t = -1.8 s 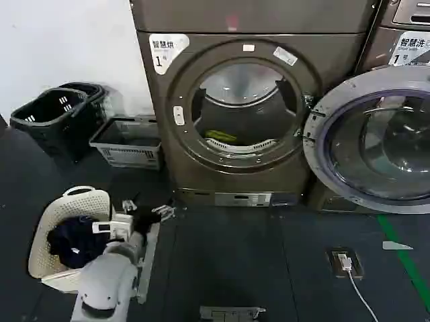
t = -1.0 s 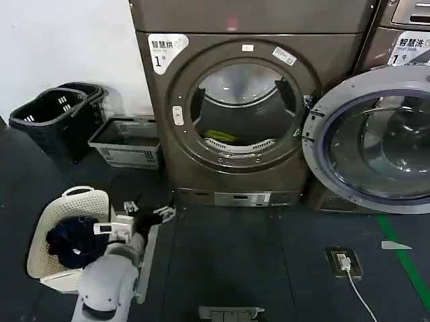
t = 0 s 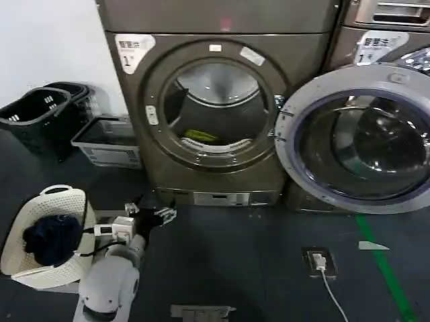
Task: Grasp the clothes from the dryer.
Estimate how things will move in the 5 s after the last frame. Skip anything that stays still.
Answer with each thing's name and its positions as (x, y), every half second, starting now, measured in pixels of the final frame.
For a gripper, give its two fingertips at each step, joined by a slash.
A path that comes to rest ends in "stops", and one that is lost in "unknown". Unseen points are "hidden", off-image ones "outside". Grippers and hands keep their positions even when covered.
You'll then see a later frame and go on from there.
yellow cloth: (201, 137) (194, 137) (185, 137) (177, 137) (173, 140) (170, 143) (170, 150) (169, 159) (167, 168) (165, 177) (162, 186)

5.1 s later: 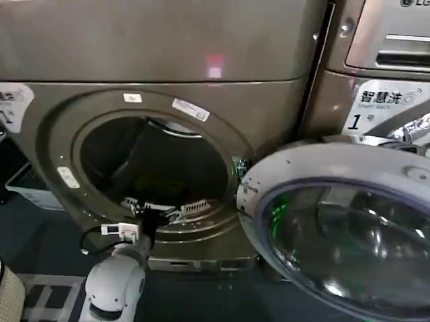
yellow cloth: (159, 188) (158, 201) (156, 216) (155, 215) (155, 215) (155, 215) (155, 215) (155, 215) (157, 216) (161, 213) (183, 199)
robot's left gripper: (147, 202)/(171, 205) (148, 201)/(172, 204) (144, 194)/(168, 197) (142, 175)/(164, 180) (158, 165)/(171, 182) (174, 177)/(169, 197) (172, 190)/(162, 209) (172, 205)/(162, 223) (170, 221)/(170, 221) (177, 225)/(177, 225) (181, 212)/(181, 212)

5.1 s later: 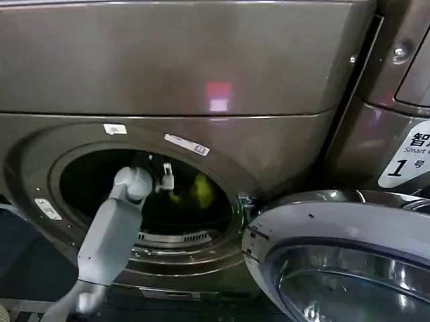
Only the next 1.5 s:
yellow cloth: (192, 193) (180, 168) hidden hidden
robot's left gripper: (185, 205)/(185, 205) (192, 154)/(192, 154) (181, 126)/(181, 126) (172, 122)/(172, 122)

